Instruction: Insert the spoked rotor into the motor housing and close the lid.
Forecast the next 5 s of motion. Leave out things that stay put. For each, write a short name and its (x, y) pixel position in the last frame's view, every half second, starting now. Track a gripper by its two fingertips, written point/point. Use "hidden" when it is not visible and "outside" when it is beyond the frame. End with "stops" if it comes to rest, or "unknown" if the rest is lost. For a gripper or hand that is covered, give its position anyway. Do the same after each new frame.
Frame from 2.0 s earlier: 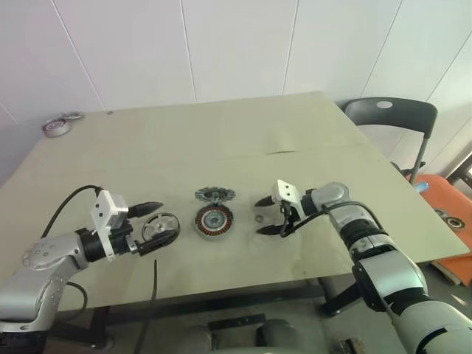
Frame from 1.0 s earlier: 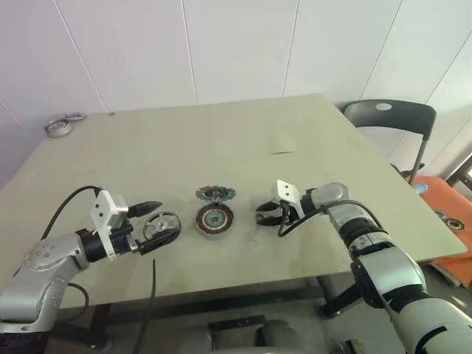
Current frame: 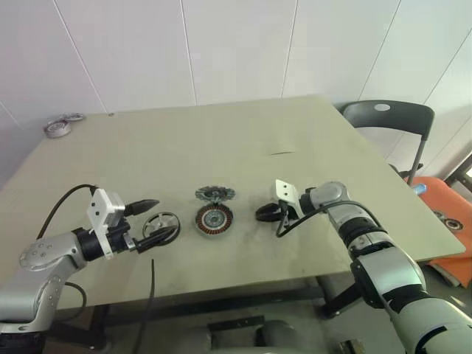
small metal bearing: (259, 216) (257, 214) (251, 208) (246, 207) (244, 205) (244, 204) (243, 204) (243, 204) (242, 204) (243, 205) (246, 204)
right gripper: (255, 213)/(256, 218) (255, 212)/(255, 219) (254, 209)/(254, 221) (250, 207)/(250, 221) (247, 200)/(244, 213) (245, 197)/(242, 210) (243, 197)/(240, 209) (242, 196)/(238, 209) (240, 200)/(237, 209) (240, 201)/(239, 209) (244, 200)/(243, 208)

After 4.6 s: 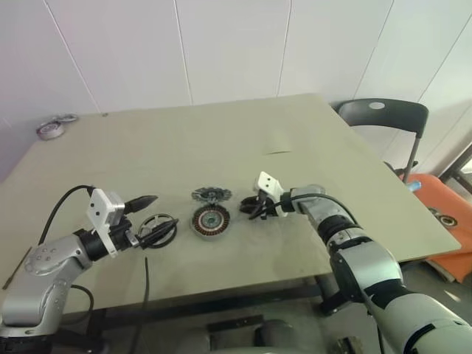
small metal bearing: (243, 205) (244, 205) (234, 205) (223, 208) (216, 212) (210, 217) hidden hidden hidden (210, 219) (211, 219)
left gripper: (158, 197)/(178, 219) (160, 206)/(179, 230) (160, 206)/(179, 230) (164, 206)/(182, 232) (165, 212)/(183, 239) (156, 223)/(176, 251) (152, 230)/(173, 257) (153, 225)/(175, 251) (142, 227)/(165, 253) (144, 222)/(165, 249) (144, 222)/(165, 248)
right gripper: (240, 201)/(239, 209) (241, 200)/(241, 208) (231, 202)/(231, 209) (221, 204)/(220, 211) (214, 208)/(214, 214) (208, 213)/(207, 220) (202, 218)/(202, 225) (201, 218)/(201, 224) (203, 217)/(203, 223) (206, 213)/(206, 223) (207, 212)/(207, 223)

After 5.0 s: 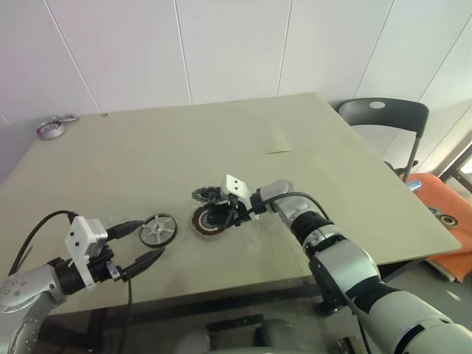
left gripper: (144, 222)/(165, 248) (144, 221)/(166, 246) (145, 220)/(166, 246) (145, 220)/(166, 245) (145, 220)/(166, 245) (145, 220)/(166, 245) (146, 220)/(166, 246) (144, 225)/(165, 248) (132, 240)/(158, 255) (120, 247)/(147, 253) (119, 260)/(139, 249)
right gripper: (207, 212)/(207, 223) (207, 209)/(208, 223) (208, 210)/(208, 223) (207, 214)/(207, 221) (207, 214)/(207, 220) (203, 210)/(205, 215) (202, 206)/(203, 211) (210, 213)/(211, 218) (222, 208)/(222, 213) stops

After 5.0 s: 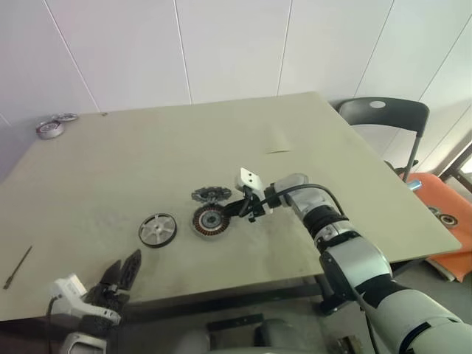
spoked rotor: (158, 230) (163, 228) (166, 226) (169, 226) (170, 225) (170, 226) (170, 226) (172, 226) (173, 226) (177, 227) (184, 228)
left gripper: (119, 260)/(139, 249) (134, 245)/(153, 236) (144, 235)/(164, 226) (155, 228)/(176, 218) (155, 223)/(176, 216) (155, 223)/(173, 217) (148, 220)/(167, 215) (153, 220)/(172, 215) (158, 222)/(175, 218) (163, 226)/(170, 223) (167, 229)/(173, 226)
right gripper: (221, 209)/(222, 214) (223, 208)/(224, 213) (228, 206)/(229, 210) (237, 204)/(237, 206) (229, 197)/(229, 201) (232, 210)/(232, 214) (253, 218)/(254, 222) (255, 217)/(255, 221) stops

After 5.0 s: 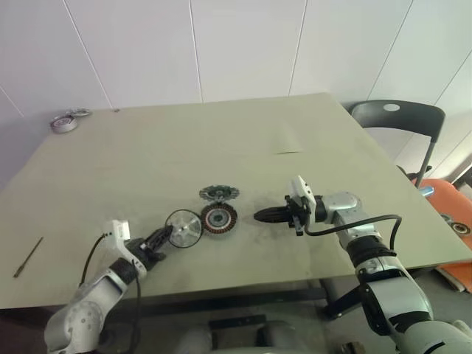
spoked rotor: (184, 228) (185, 215) (195, 216) (203, 220) (206, 215) (207, 209) (208, 213) (210, 216) (212, 216) (208, 211) (209, 216)
dark green motor lid: (219, 193) (219, 193) (219, 193) (219, 193) (219, 192) (220, 191) (222, 193) (225, 196) stops
left gripper: (167, 229)/(173, 226) (170, 212)/(175, 210) (181, 211)/(186, 210) (191, 215)/(196, 214) (194, 211)/(198, 209) (196, 205)/(200, 203) (198, 208)/(202, 206) (200, 212)/(204, 210) (201, 211)/(205, 209) (199, 207)/(203, 206) (200, 212)/(204, 210)

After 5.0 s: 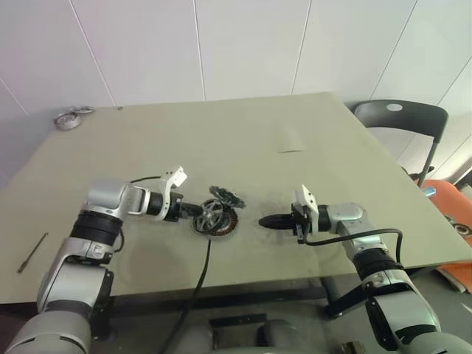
spoked rotor: (209, 216) (211, 215) (214, 220) (214, 226) (214, 226) (215, 226) (216, 226) (209, 227) stops
motor housing with copper coils: (220, 221) (220, 221) (219, 223) (215, 224) (214, 225) (215, 225) (216, 225) (209, 226) stops
dark green motor lid: (227, 197) (229, 196) (226, 198) (219, 198) (219, 199) (220, 199) (221, 199) (213, 200) stops
left gripper: (200, 212)/(204, 210) (202, 211)/(206, 209) (203, 212)/(207, 210) (196, 214)/(200, 212) (186, 223)/(191, 224) (176, 236)/(182, 246) (173, 235)/(176, 251) (176, 230)/(181, 246) (177, 228)/(182, 244) stops
right gripper: (259, 220)/(259, 223) (259, 220)/(259, 224) (259, 221)/(259, 224) (259, 221)/(259, 224) (260, 219)/(260, 222) (264, 219)/(264, 222) (263, 226)/(263, 229) (246, 201)/(246, 210) (227, 212)/(227, 226) (238, 206)/(239, 219) (236, 210)/(236, 220)

